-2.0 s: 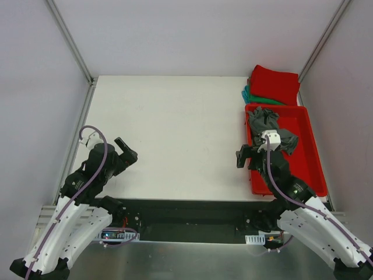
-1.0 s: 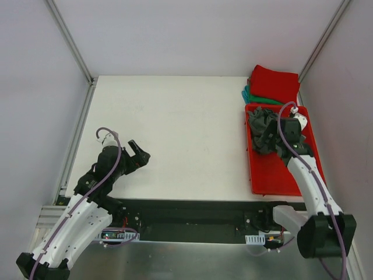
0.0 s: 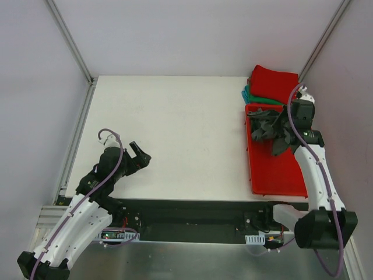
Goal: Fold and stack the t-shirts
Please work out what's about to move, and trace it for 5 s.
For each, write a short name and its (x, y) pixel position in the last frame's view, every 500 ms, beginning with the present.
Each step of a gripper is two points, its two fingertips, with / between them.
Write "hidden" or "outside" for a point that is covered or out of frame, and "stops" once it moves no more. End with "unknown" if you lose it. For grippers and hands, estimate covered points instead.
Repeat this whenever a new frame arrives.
dark grey t-shirt: (271, 128) (244, 123) (190, 112) (191, 131) (202, 146) (202, 146) (202, 146) (202, 146) (199, 145) (194, 141) (185, 136)
robot's left gripper: (133, 163)/(149, 156) (132, 163)/(148, 155) (127, 163)/(142, 154) (123, 168)/(138, 156) (135, 172)/(151, 162) (150, 156)/(165, 149) (160, 152)/(171, 148) (170, 147)/(170, 147) (169, 147)/(169, 147) (163, 143)/(163, 143) (119, 128)/(119, 128)
robot's right gripper: (274, 122)/(274, 122) (244, 98)/(244, 98) (193, 81)/(193, 81) (197, 103)/(197, 103) (215, 129)/(234, 131) (202, 143)/(219, 135) (199, 143)/(212, 136) (200, 140)/(212, 134) (201, 136)/(209, 133) (209, 130)/(209, 130) (249, 103)/(249, 103)

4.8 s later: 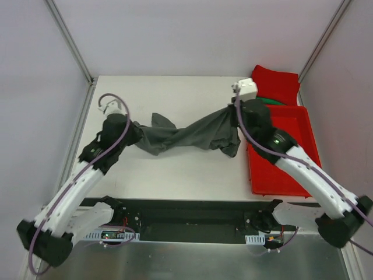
dark grey t-shirt: (190, 135) (178, 141) (181, 158) (167, 145) (167, 145) (169, 142) (172, 137) stops
robot's left gripper: (140, 129)/(140, 129) (88, 128)/(88, 128) (119, 108)/(119, 108) (119, 115)/(136, 107) (115, 172)/(132, 160) (118, 177)/(132, 163) (118, 171)/(133, 158) (117, 163)/(131, 149) (119, 184)/(129, 173) (120, 180)/(125, 173) (124, 173)/(124, 173)
robot's right gripper: (232, 107)/(232, 107) (272, 113)/(272, 113) (253, 94)/(253, 94) (225, 102)/(244, 100) (194, 157)/(210, 153) (195, 151)/(212, 152) (215, 137)/(231, 141) (220, 137)/(239, 139) (230, 155)/(248, 155) (228, 159)/(245, 159) (228, 160)/(245, 160)

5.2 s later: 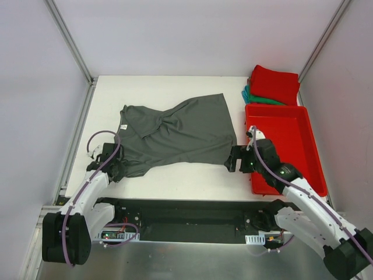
dark grey t-shirt: (174, 136) (171, 137) (169, 140) (169, 140) (168, 141) (163, 142) (148, 156) (165, 160) (170, 157) stops
robot's left gripper: (124, 174)/(124, 174) (118, 174)/(118, 174) (114, 179)/(114, 179) (113, 180)/(113, 180) (113, 178)/(113, 178) (90, 132)/(90, 132) (24, 114)/(24, 114) (85, 60)/(85, 60) (135, 98)/(135, 98) (139, 99)/(139, 99) (134, 111)/(134, 111)
robot's right gripper: (225, 163)/(242, 162) (220, 165)/(234, 165) (219, 172)/(230, 171) (218, 174)/(226, 173) (226, 171)/(226, 171) (232, 132)/(232, 132) (272, 123)/(272, 123) (254, 98)/(254, 98) (225, 118)/(225, 118) (225, 113)/(225, 113) (226, 123)/(226, 123)

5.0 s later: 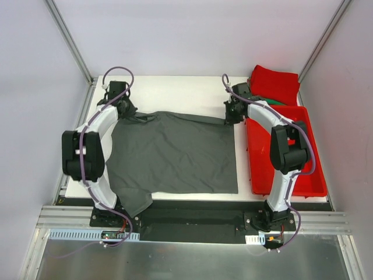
dark grey t-shirt: (171, 156) (170, 162) (170, 164) (170, 165) (170, 166) (170, 166) (169, 155) (169, 133) (170, 128) stops
robot's left gripper: (134, 113)/(134, 113) (129, 134)/(129, 134) (127, 147)/(127, 147) (126, 154)/(126, 154) (119, 168)/(127, 160) (119, 146)/(134, 133) (128, 135)/(142, 124) (131, 107)/(144, 97) (120, 124)/(135, 112) (125, 173)/(135, 164) (132, 166)/(137, 162)
robot's right gripper: (226, 123)/(226, 123) (228, 127)/(228, 127) (230, 132)/(230, 132) (233, 138)/(233, 138) (228, 151)/(238, 150) (211, 140)/(228, 138) (208, 134)/(224, 135) (208, 106)/(223, 108) (217, 126)/(235, 125) (215, 158)/(233, 157) (215, 154)/(233, 154)

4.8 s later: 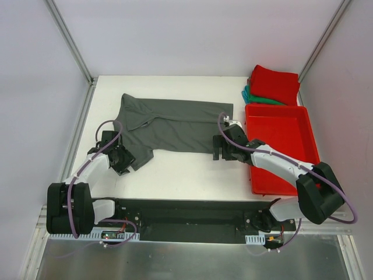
dark grey t-shirt: (170, 127) (170, 128) (169, 129) (168, 131) (168, 137) (169, 142) (170, 143) (171, 140) stops
robot's left gripper: (130, 169)/(136, 163) (136, 163)/(136, 163) (134, 168)/(134, 168) (131, 168)/(131, 168) (126, 169)/(126, 169) (124, 176)/(124, 176) (127, 154)/(127, 154) (127, 131)/(127, 131) (129, 123)/(129, 123) (126, 124)/(138, 111) (133, 136)/(147, 124)
robot's right gripper: (215, 155)/(233, 155) (216, 154)/(235, 154) (218, 155)/(233, 154) (221, 155)/(231, 155) (222, 166)/(223, 166) (220, 180)/(221, 180) (221, 166)/(221, 166) (224, 166)/(224, 166) (226, 158)/(226, 158) (224, 146)/(235, 149) (205, 152)/(221, 150)

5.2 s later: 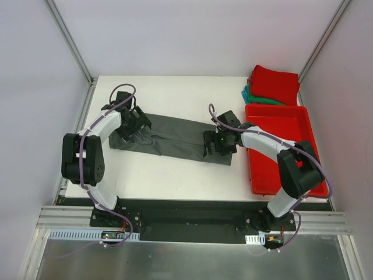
dark grey t-shirt: (171, 138) (171, 137) (171, 137) (171, 137) (173, 136) (177, 134) (181, 132) (181, 132) (181, 133) (180, 132) (175, 140)
robot's left gripper: (136, 140)/(150, 128) (146, 129)/(161, 118) (148, 114)/(164, 107) (137, 135)/(154, 127) (142, 135)/(158, 128) (153, 118)/(168, 110) (162, 117)/(178, 113) (146, 109)/(163, 104) (146, 112)/(162, 107) (142, 111)/(158, 105) (159, 99)/(170, 88)
robot's right gripper: (205, 156)/(221, 154) (210, 154)/(226, 154) (211, 153)/(227, 154) (211, 153)/(227, 154) (212, 153)/(229, 154) (213, 153)/(230, 154) (215, 153)/(231, 154) (220, 155)/(237, 156) (216, 152)/(233, 151) (206, 144)/(222, 142) (182, 191)/(196, 184)

